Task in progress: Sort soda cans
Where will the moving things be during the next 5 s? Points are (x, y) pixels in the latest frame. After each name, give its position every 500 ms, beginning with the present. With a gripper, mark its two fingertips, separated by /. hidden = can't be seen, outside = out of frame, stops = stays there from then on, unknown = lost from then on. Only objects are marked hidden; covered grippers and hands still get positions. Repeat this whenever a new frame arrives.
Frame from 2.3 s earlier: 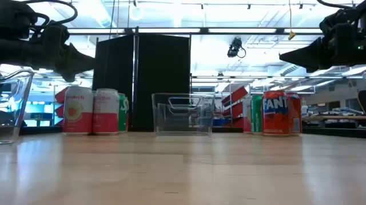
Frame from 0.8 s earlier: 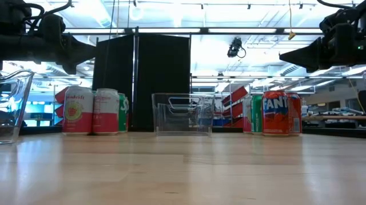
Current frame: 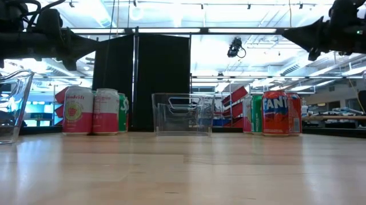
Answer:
green Sprite can: hidden hidden hidden hidden hidden hidden hidden hidden (277, 78) (238, 50) (209, 60)
robot's left gripper: (102, 45)/(102, 45) (102, 49)/(102, 48) (102, 49)/(102, 48) (103, 51)/(103, 50) (103, 53)/(103, 52) stops
robot's right gripper: (283, 33)/(283, 34) (271, 38)/(272, 41) (262, 58)/(269, 61) (260, 84)/(273, 86) (264, 98)/(279, 99) (268, 96)/(283, 97) (266, 103)/(281, 103) (270, 104)/(281, 103) (268, 67)/(278, 67) (235, 36)/(244, 42) (206, 46)/(214, 51)

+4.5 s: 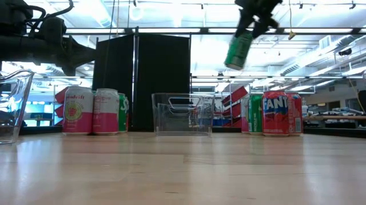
green Sprite can: (238, 50) (209, 60) (268, 37) (327, 14) (362, 1) (362, 14) (338, 54) (307, 81) (302, 92) (309, 97) (316, 102)
clear plastic bin: hidden hidden hidden hidden hidden hidden (355, 113) (333, 112) (318, 112) stops
robot's right gripper: (235, 36)/(244, 42) (206, 46)/(214, 51) (215, 34)/(220, 44) outside/(339, 1) outside outside (349, 44)/(344, 51) (272, 59)/(281, 62) (297, 87)/(309, 83) (296, 93)/(311, 87) (302, 91)/(313, 84)

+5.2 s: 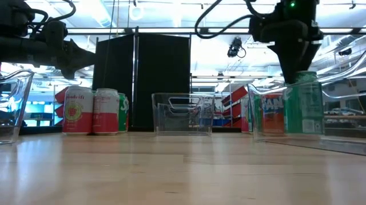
robot's right gripper: (291, 83)/(301, 79) (295, 84)/(304, 79) (288, 88)/(297, 84) (295, 89)/(302, 83) (283, 76)/(289, 74) (245, 60)/(254, 58) (253, 86)/(261, 84) (249, 94)/(257, 93) (241, 93)/(249, 93) (244, 93)/(252, 93) (253, 95)/(262, 93)

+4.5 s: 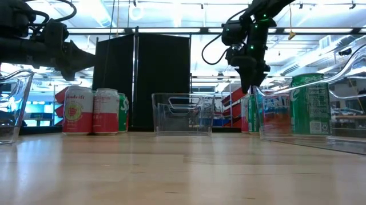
green Sprite can: (311, 106) (311, 106) (311, 106) (311, 106) (311, 106) (311, 106) (312, 106) (316, 106) (320, 106) (322, 106) (323, 107)
green Sprite can: (259, 114) (258, 114) (256, 114) (254, 114) (238, 65) (268, 26) (319, 24) (339, 60) (359, 97) (364, 106) (364, 106)
clear plastic bin: (323, 112) (323, 112) (323, 112) (323, 112) (323, 112) (323, 112) (325, 112) (330, 113) (335, 114) (338, 114) (339, 114)
robot's left gripper: (103, 61)/(103, 61) (103, 61)/(103, 61) (103, 61)/(103, 61) (103, 57)/(103, 57) (103, 50)/(103, 50) stops
robot's right gripper: (244, 93)/(252, 93) (253, 95)/(262, 93) (250, 96)/(260, 96) (250, 104)/(258, 104) (231, 56)/(237, 61) (272, 6)/(275, 21) outside/(332, 12) (361, 57)/outside (365, 87)/outside outside (360, 87)/outside

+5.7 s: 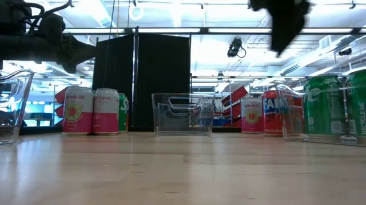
orange Fanta can: (276, 113) (276, 113) (276, 113) (268, 107) (250, 92) (232, 77) (209, 84) (195, 102) (199, 112) (201, 116) (200, 116)
robot's left gripper: (103, 52)/(103, 51) (108, 52)/(108, 52) (118, 59)/(118, 59) (118, 60)/(118, 59) (119, 61)/(119, 60) (120, 59)/(120, 58) (120, 58)/(120, 58) (119, 61)/(119, 61) stops
robot's right gripper: (270, 51)/(277, 57) (219, 51)/(221, 54) (252, 73)/(253, 74) (267, 75)/(267, 77) (279, 100)/(278, 99) (251, 80)/(253, 81) (198, 64)/(201, 66) (199, 96)/(201, 95) (204, 105)/(206, 103) (202, 108)/(205, 104) (200, 94)/(203, 90)

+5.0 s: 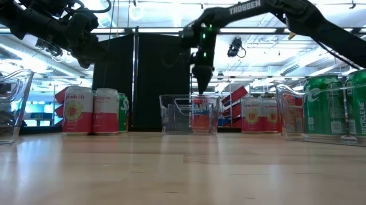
orange Fanta can: (290, 114) (290, 114) (290, 114) (290, 114) (290, 114) (289, 114) (273, 106) (228, 74) (205, 92) (206, 100) (207, 108)
clear plastic bin: (189, 114) (189, 114) (189, 114) (189, 114) (189, 114) (189, 114) (189, 114) (189, 114) (189, 114) (193, 114) (197, 114)
robot's right gripper: (200, 94)/(203, 90) (214, 49)/(216, 51) (229, 50)/(230, 50) (261, 63)/(261, 63) (277, 83)/(283, 83) (280, 98)/(293, 93) (270, 98)/(278, 97) (220, 53)/(226, 56) (202, 81)/(206, 80) (201, 97)/(206, 95) (202, 104)/(207, 102)

